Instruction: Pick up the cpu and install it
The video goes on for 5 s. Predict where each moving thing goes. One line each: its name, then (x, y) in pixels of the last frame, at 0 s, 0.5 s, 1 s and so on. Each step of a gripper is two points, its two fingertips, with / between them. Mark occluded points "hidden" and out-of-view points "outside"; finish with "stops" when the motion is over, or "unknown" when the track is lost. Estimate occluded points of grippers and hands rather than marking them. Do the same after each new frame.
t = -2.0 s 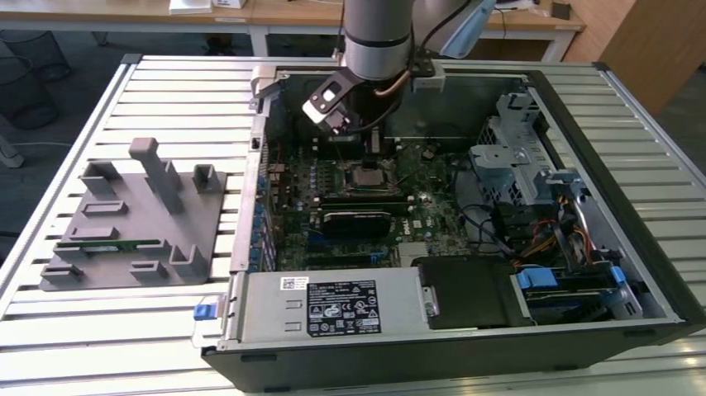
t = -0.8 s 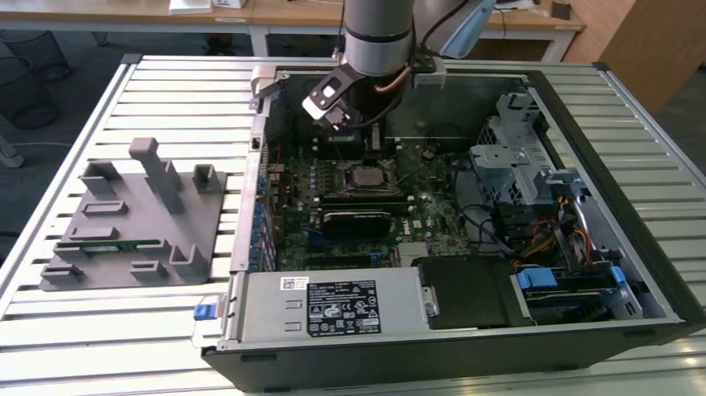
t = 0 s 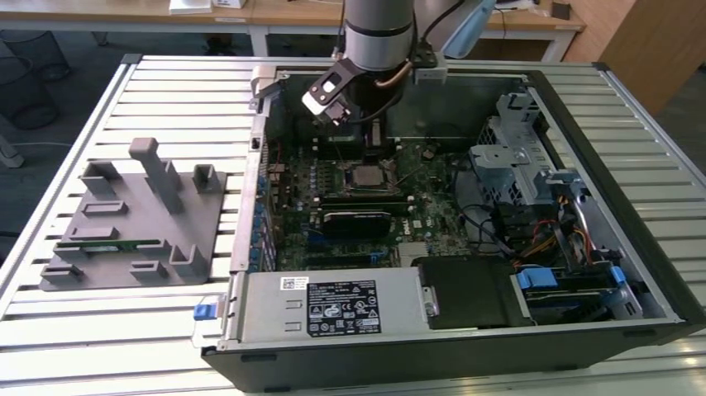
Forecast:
gripper: (369, 168)/(369, 167) (370, 164)/(370, 164) (370, 161)/(370, 160) (371, 163)/(371, 162) (372, 168)/(372, 168) (379, 166)/(379, 166) (380, 161)/(380, 161) (387, 159)/(387, 159) (396, 158)/(396, 158) (398, 154)/(398, 154) (406, 154)/(406, 154)

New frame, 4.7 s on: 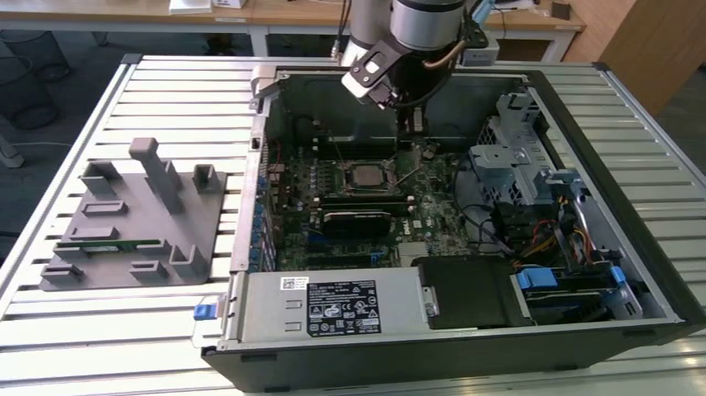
metal CPU socket cover: (390, 171) (390, 171) (390, 171) (390, 171) (390, 171) (390, 171) (390, 171) (390, 171) (388, 169) (381, 169) (371, 171)
gripper: (401, 154)/(401, 154) (410, 154)/(409, 153) (416, 153)/(416, 153) (418, 153)/(418, 153) (421, 154)/(421, 153) (426, 153)/(426, 153) (428, 156)/(428, 155) (426, 159)/(426, 159) (413, 160)/(413, 160) (398, 162)/(398, 162) (385, 166)/(385, 166)

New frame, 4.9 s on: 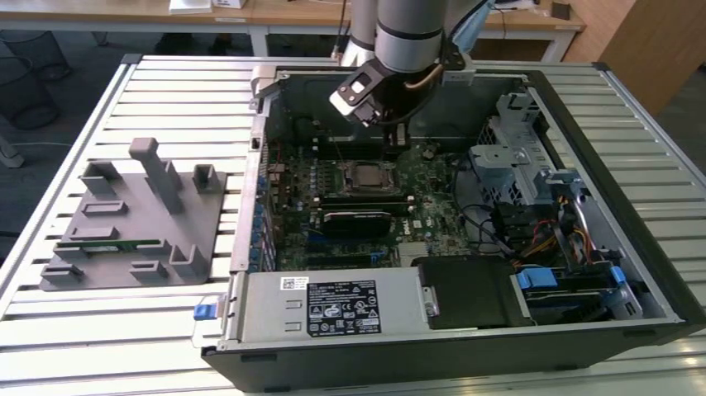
gripper: (388, 165)/(388, 165) (378, 169)/(378, 169) (365, 173)/(365, 173) (359, 175)/(359, 175) (356, 178)/(356, 178) (357, 180)/(357, 180) (359, 180)/(359, 180) (360, 178)/(360, 178) (360, 174)/(360, 174) (362, 174)/(362, 174) (367, 174)/(367, 174)

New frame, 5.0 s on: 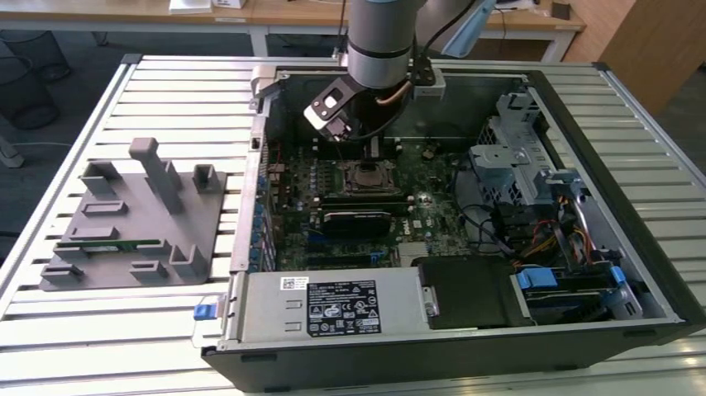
gripper: (367, 174)/(367, 174) (370, 174)/(370, 174) (371, 174)/(371, 174) (372, 171)/(372, 170) (373, 162)/(373, 161) (374, 152)/(374, 152) stops

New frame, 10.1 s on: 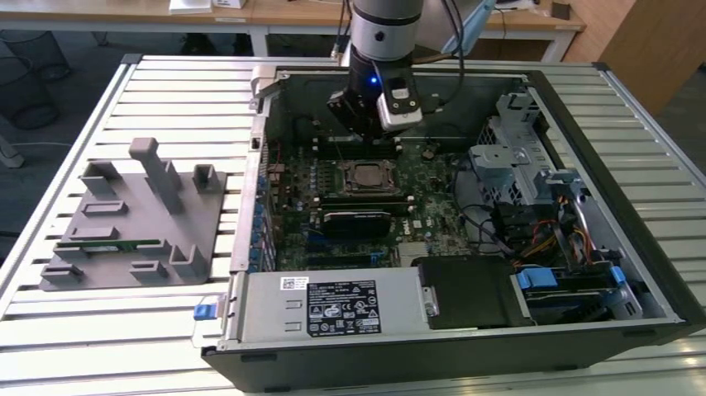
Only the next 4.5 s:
gripper: (367, 158)/(366, 158) (366, 159)/(366, 159) (366, 160)/(366, 160) (366, 161)/(365, 161) (362, 161)/(362, 161) (349, 162)/(349, 162) (340, 162)/(339, 162) (332, 163)/(332, 163) stops

